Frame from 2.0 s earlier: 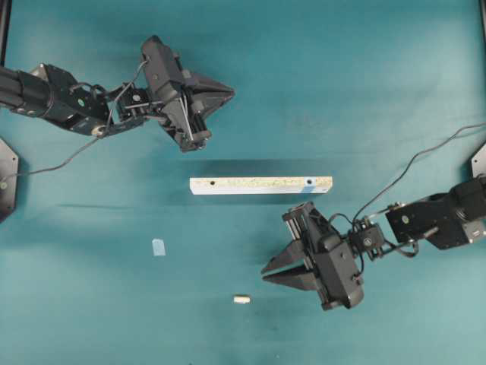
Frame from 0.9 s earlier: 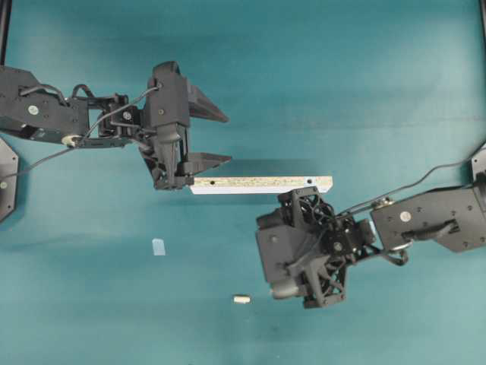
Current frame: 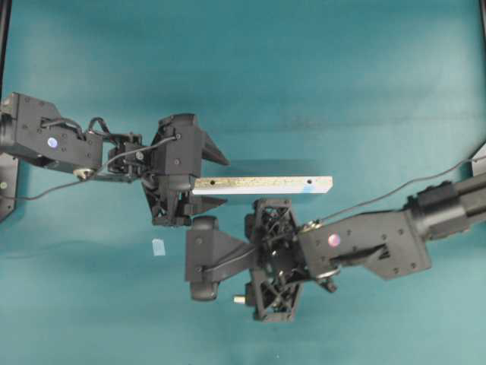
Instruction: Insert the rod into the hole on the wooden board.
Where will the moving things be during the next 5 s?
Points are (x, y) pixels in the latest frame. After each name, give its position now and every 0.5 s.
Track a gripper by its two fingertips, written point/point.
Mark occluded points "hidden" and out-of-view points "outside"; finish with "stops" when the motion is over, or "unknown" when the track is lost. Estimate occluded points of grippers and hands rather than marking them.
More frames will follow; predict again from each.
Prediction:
robot's right gripper: (239, 289)/(244, 241) (224, 296)/(231, 250) (222, 310)/(230, 264) (217, 317)/(224, 272) (212, 317)/(219, 273) (215, 322)/(220, 284) (218, 320)/(223, 283) (220, 315)/(224, 285) (220, 312)/(223, 286) (221, 306)/(223, 292) (223, 302)/(224, 295)

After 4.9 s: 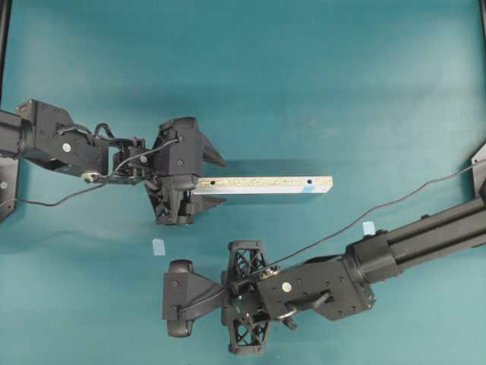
short wooden rod: hidden hidden hidden hidden (267, 192) (272, 181) (276, 172) (279, 166) (286, 168) (294, 172) (299, 171)
robot's left gripper: (221, 158)/(221, 204) (221, 158)/(221, 204) (221, 158)/(221, 204) (221, 159)/(221, 204) (221, 159)/(221, 204) (221, 159)/(221, 204) (220, 160)/(221, 204) (224, 161)/(224, 205) (229, 171)/(229, 197) (230, 173)/(230, 194) (230, 174)/(230, 192)
robot's right gripper: (222, 305)/(223, 293) (228, 296)/(228, 291) (213, 273)/(213, 268) (230, 231)/(230, 226) (258, 198)/(259, 194) (267, 176)/(267, 171) (277, 174)/(276, 170) (277, 168)/(277, 163) (281, 169)/(281, 164) (293, 173)/(293, 168) (298, 174)/(297, 170)

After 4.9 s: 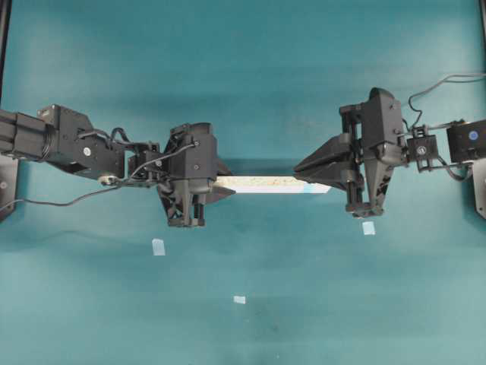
short wooden rod: (298, 173) (305, 168) (302, 168) (303, 171) (303, 174) (304, 177) (305, 177) (307, 177) stops
robot's right gripper: (296, 174)/(296, 169) (304, 170)/(304, 166) (302, 171)/(302, 166) (307, 174)/(306, 169) (305, 176)/(305, 171) (305, 180)/(305, 175) (305, 182)/(304, 178) (310, 182)/(309, 178) (316, 184)/(316, 179) (312, 187)/(311, 183) (316, 187)/(316, 182)

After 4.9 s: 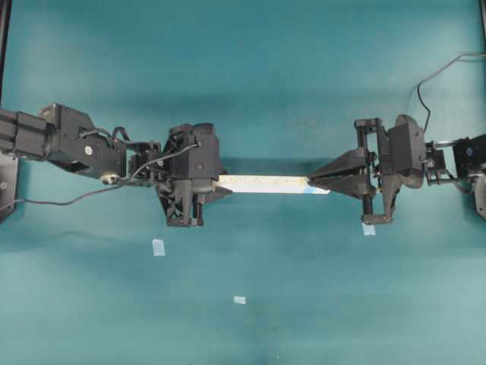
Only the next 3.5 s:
robot's left gripper: (226, 175)/(227, 193) (227, 175)/(227, 193) (227, 175)/(227, 192) (227, 163)/(227, 203) (228, 160)/(228, 205) (230, 153)/(230, 201) (211, 150)/(211, 199) (194, 150)/(193, 199)
robot's right gripper: (315, 187)/(315, 183) (315, 186)/(315, 182) (317, 201)/(315, 162) (316, 198)/(315, 159) (320, 195)/(319, 156) (328, 189)/(328, 149) (340, 187)/(339, 147) (342, 188)/(342, 148)

